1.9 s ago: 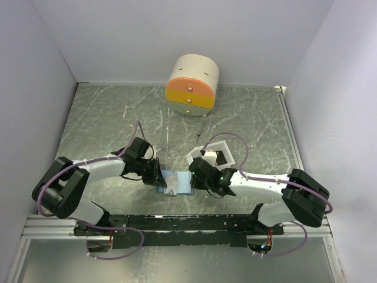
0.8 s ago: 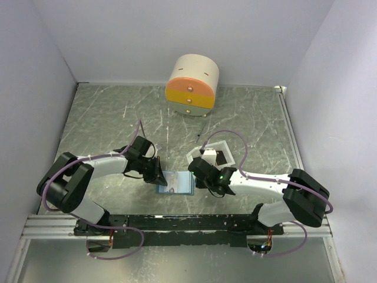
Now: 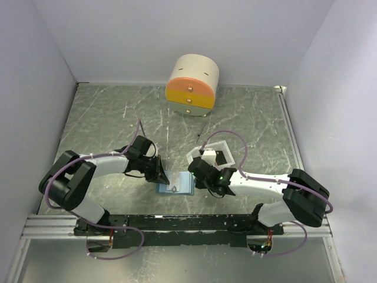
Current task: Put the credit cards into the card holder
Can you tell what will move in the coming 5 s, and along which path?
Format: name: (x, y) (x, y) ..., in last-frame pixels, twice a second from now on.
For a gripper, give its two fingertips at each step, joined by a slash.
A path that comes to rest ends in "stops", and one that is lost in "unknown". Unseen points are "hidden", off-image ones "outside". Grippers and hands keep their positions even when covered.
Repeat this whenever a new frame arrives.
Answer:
blue card holder: (175, 183) (175, 183) (176, 183) (175, 182) (174, 181) (175, 181) (181, 182) stops
silver credit card: (173, 181) (177, 182) (181, 182) (181, 182) (181, 182) (181, 182) (183, 183) hidden hidden hidden hidden
robot's left gripper: (169, 183)/(169, 183) (173, 184)/(173, 184) (176, 183)/(177, 183) (165, 172)/(171, 170) (152, 174)/(152, 174) (159, 179)/(159, 179) (171, 183)/(171, 183) (178, 183)/(178, 183) (182, 184)/(182, 184) (183, 183)/(183, 183) (184, 177)/(184, 177)

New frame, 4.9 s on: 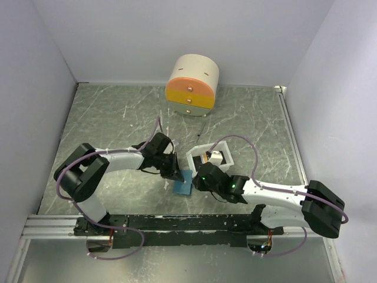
blue card holder: (183, 182) (183, 183) (183, 183) (183, 183) (184, 182) (184, 182) (178, 184) stops
robot's left gripper: (183, 180)/(183, 180) (183, 174)/(183, 174) (182, 176)/(182, 176) (178, 182)/(179, 182) (180, 183)/(181, 183) (180, 183)/(181, 183) (175, 184)/(176, 184) (171, 186)/(171, 186) (173, 186)/(173, 186) (173, 186)/(174, 186) (171, 180)/(171, 180)
robot's right gripper: (193, 181)/(195, 181) (192, 181)/(195, 181) (192, 181)/(195, 182) (195, 184)/(200, 184) (192, 182)/(198, 184) (194, 181)/(199, 182) (186, 179)/(191, 180) (181, 184)/(186, 184) (180, 186)/(186, 186) (184, 181)/(188, 181) (185, 180)/(188, 180)

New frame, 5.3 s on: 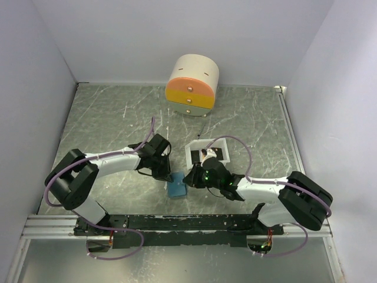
robot's right gripper: (183, 180)/(187, 180) (182, 181)/(185, 181) (180, 180)/(183, 181) (179, 182)/(182, 182) (179, 182)/(181, 182) (179, 182)/(181, 182) (179, 181)/(180, 181) (179, 183)/(180, 183) (180, 185)/(181, 185) (181, 188)/(181, 188) (182, 191)/(185, 190)

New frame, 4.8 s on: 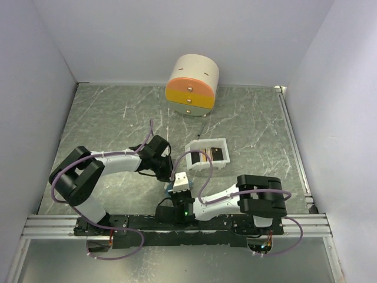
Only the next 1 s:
robot's left gripper: (178, 182)/(178, 182) (173, 163)/(181, 160) (149, 152)/(166, 150)
robot's right gripper: (181, 189)/(182, 189) (176, 189)/(189, 185) (179, 180)/(202, 177)

